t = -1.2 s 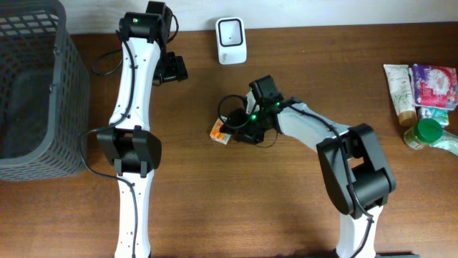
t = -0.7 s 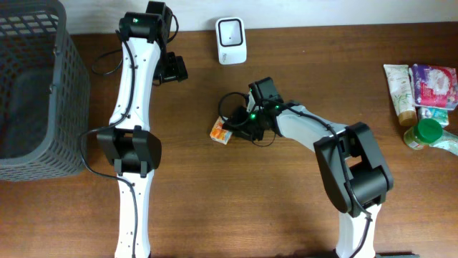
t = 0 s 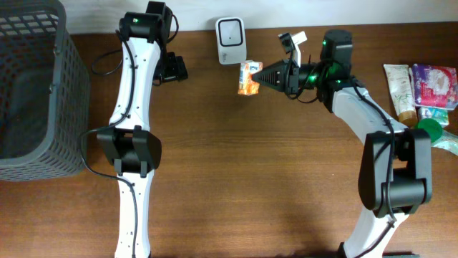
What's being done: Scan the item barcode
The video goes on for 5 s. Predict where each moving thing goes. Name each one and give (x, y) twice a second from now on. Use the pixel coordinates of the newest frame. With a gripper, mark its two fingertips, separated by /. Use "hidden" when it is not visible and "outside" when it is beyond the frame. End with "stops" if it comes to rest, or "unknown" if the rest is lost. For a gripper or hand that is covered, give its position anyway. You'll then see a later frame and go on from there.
small orange packet: (249, 77) (252, 64) (257, 41) (265, 18) hidden hidden (392, 89) (385, 97) stops
robot's right gripper: (252, 77)/(252, 77) (254, 66)/(254, 66) (263, 61)/(263, 61) (266, 21)/(266, 21) (237, 28)/(237, 28) (312, 27)/(312, 27) (396, 85)/(405, 87) (403, 66)/(445, 82) (366, 134)/(410, 146) (354, 132)/(398, 138) (317, 158)/(356, 150)

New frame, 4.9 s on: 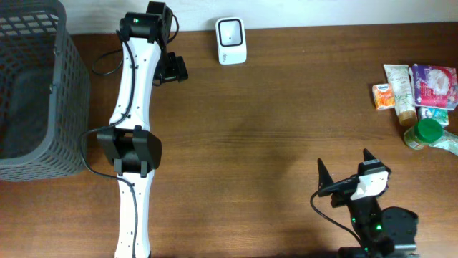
robot's left gripper: (145, 88)/(178, 81) (145, 88)/(178, 81) (145, 88)/(178, 81) (145, 88)/(178, 81) (145, 96)/(182, 92) (137, 144)/(173, 141) (126, 160)/(164, 157) (118, 164)/(157, 163) (108, 167)/(147, 162) stops

